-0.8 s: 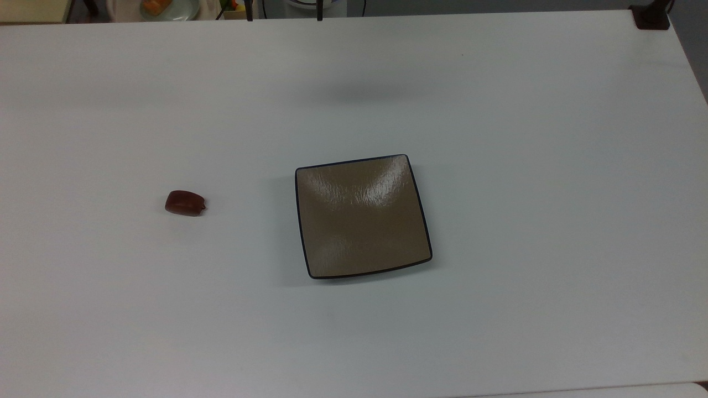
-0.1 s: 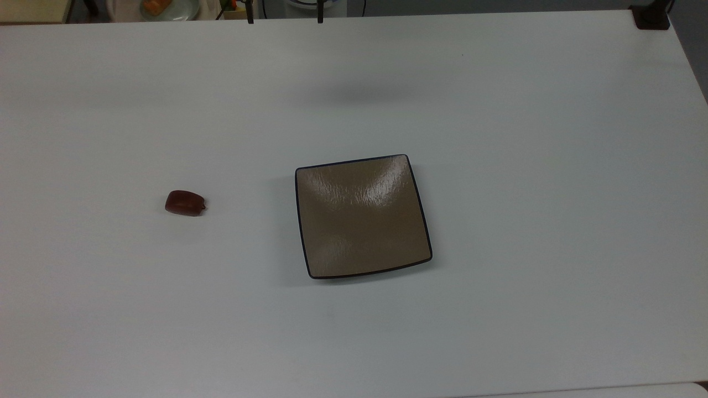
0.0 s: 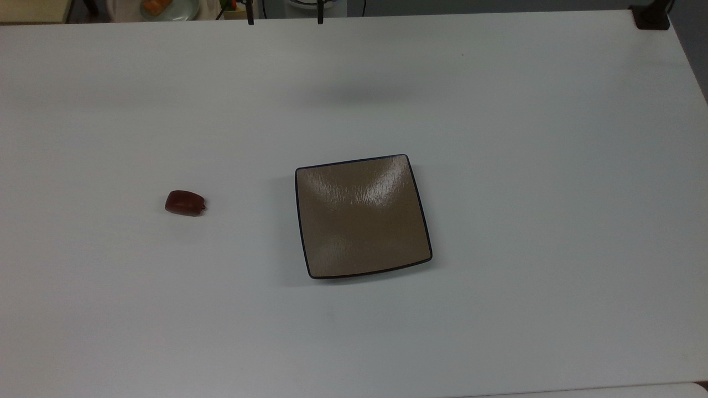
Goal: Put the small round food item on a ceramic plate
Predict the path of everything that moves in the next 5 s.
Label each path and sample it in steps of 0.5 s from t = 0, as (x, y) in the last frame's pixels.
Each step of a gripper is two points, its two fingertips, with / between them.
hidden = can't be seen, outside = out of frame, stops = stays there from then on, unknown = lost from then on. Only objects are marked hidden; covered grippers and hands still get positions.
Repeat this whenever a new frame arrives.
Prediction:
small reddish-brown date: (186, 202) (186, 202) (186, 202) (186, 202) (186, 202) (186, 202) (186, 202) (186, 202) (186, 201) (185, 198) (198, 181)
gripper: (254, 19)/(317, 19) (256, 41)/(310, 20) (235, 67)/(272, 30) (185, 119)/(222, 82) (149, 166)/(181, 127) (154, 192)/(183, 154) (161, 205)/(179, 177) (167, 207)/(179, 186) (171, 206)/(180, 190) (175, 201)/(177, 196) (181, 180)/(185, 176)

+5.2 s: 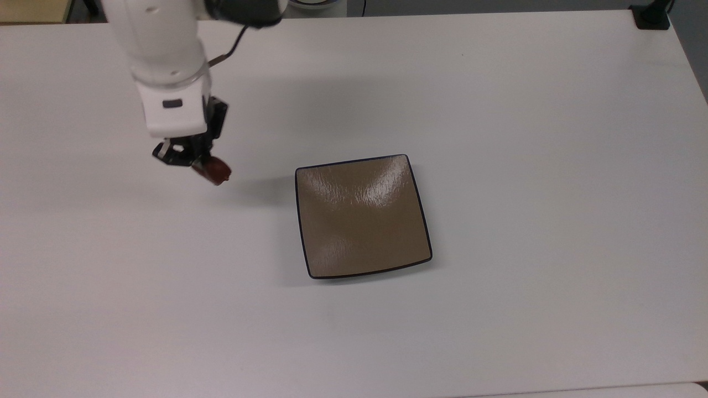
small reddish-brown date: (211, 167) (291, 162) (356, 180) (367, 215) (368, 223) stops
gripper: (200, 165)/(205, 160) (285, 154)/(291, 152) (354, 172)/(360, 170) (363, 210)/(367, 209) (359, 218)/(365, 216) (342, 220)/(380, 210) (336, 216)/(384, 203) (294, 95)/(355, 88) outside outside outside

